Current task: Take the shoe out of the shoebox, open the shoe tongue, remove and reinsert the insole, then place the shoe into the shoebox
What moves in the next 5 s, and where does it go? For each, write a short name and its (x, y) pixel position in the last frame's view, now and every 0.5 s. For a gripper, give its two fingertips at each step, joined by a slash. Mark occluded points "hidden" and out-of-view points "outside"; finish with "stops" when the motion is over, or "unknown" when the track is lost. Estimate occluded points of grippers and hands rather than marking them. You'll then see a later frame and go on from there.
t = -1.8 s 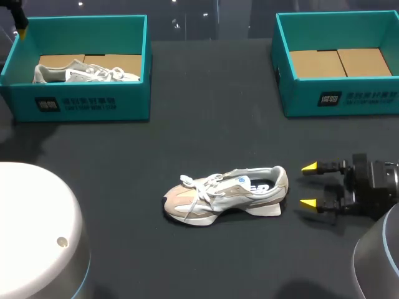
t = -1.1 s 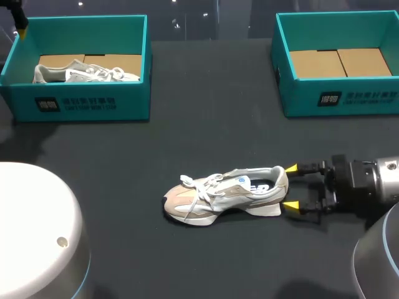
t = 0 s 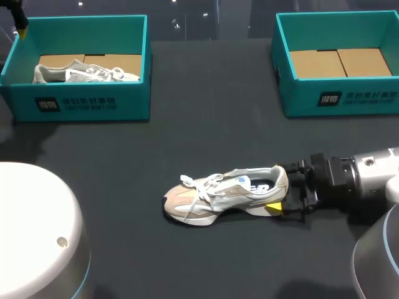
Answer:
robot's left gripper: (20, 37)/outside (20, 37)/outside (20, 37)/outside (20, 37)/outside (20, 37)/outside (37, 49)/outside (57, 60)/(23, 73) (65, 60)/(45, 80) (92, 81)/(93, 103) (96, 96)/(114, 115) (121, 123)/(155, 136)

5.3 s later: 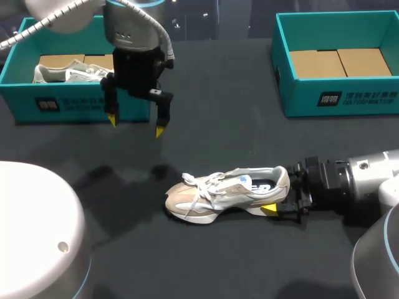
robot's left gripper: (119, 125)/(156, 134) (148, 157)/(187, 163) (174, 161)/(213, 166) (192, 166)/(230, 169) (218, 171)/(253, 172) (224, 177)/(258, 180) (221, 184)/(253, 190) (226, 184)/(244, 189) (228, 183)/(236, 184) (214, 179)/(216, 179) (192, 183)/(194, 183)

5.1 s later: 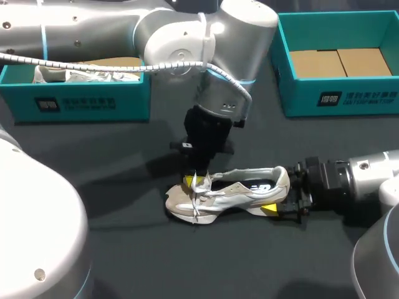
robot's left gripper: (189, 185)/(190, 185) (169, 194)/(183, 194) (161, 189)/(184, 190) (197, 165)/(217, 169) (224, 153)/(224, 153) (236, 157)/(236, 157) (254, 168)/(254, 168) (260, 174)/(260, 174) (257, 181)/(257, 181) (247, 194)/(247, 194) (239, 199)/(239, 202)

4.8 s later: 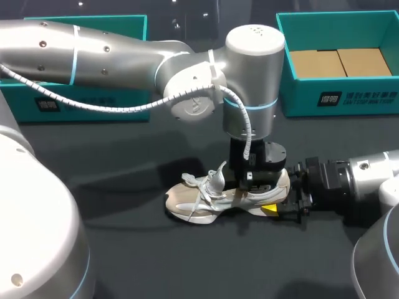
black and blue insole: (229, 191) (229, 191) (229, 192) (229, 192) (228, 190) (229, 187) (232, 183) (238, 183) stops
robot's left gripper: (241, 200)/(241, 200) (237, 197)/(237, 208) (238, 198)/(238, 205) (237, 201)/(237, 202) (235, 199)/(235, 200) (232, 191)/(232, 191) (240, 186)/(240, 186) (252, 183)/(252, 183) (255, 178)/(255, 191) (262, 178)/(264, 192) (263, 179)/(267, 194)

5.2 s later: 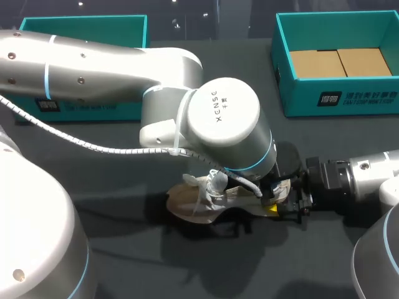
black and blue insole: (241, 184) (241, 184) (241, 184) (243, 183) (245, 181) (247, 178) (253, 177) (257, 176) stops
robot's left gripper: (265, 179)/(269, 194) (265, 175)/(269, 189) (268, 182)/(268, 183) (269, 185)/(269, 186) (269, 177)/(269, 178) (271, 169)/(272, 169) (280, 168)/(280, 169) (278, 170)/(282, 181) (268, 168)/(274, 183) (268, 170)/(276, 185) (267, 173)/(274, 186)

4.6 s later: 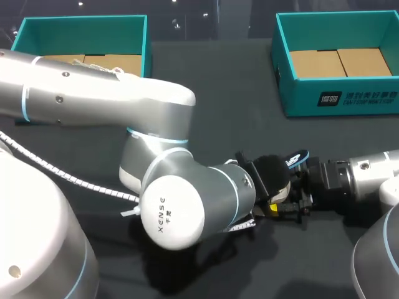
black and blue insole: (257, 176) (257, 176) (257, 176) (262, 169) (267, 161) (271, 154) (277, 145) (277, 132) (284, 118) (272, 111) (261, 104)
robot's left gripper: (268, 171)/(276, 185) (266, 172)/(274, 184) (268, 170)/(275, 179) (272, 174)/(273, 175) (279, 168)/(280, 169) (285, 154)/(286, 155) (294, 136)/(295, 138) (294, 125)/(295, 126) (303, 107)/(303, 108) (283, 91)/(283, 91) (276, 79)/(277, 79)

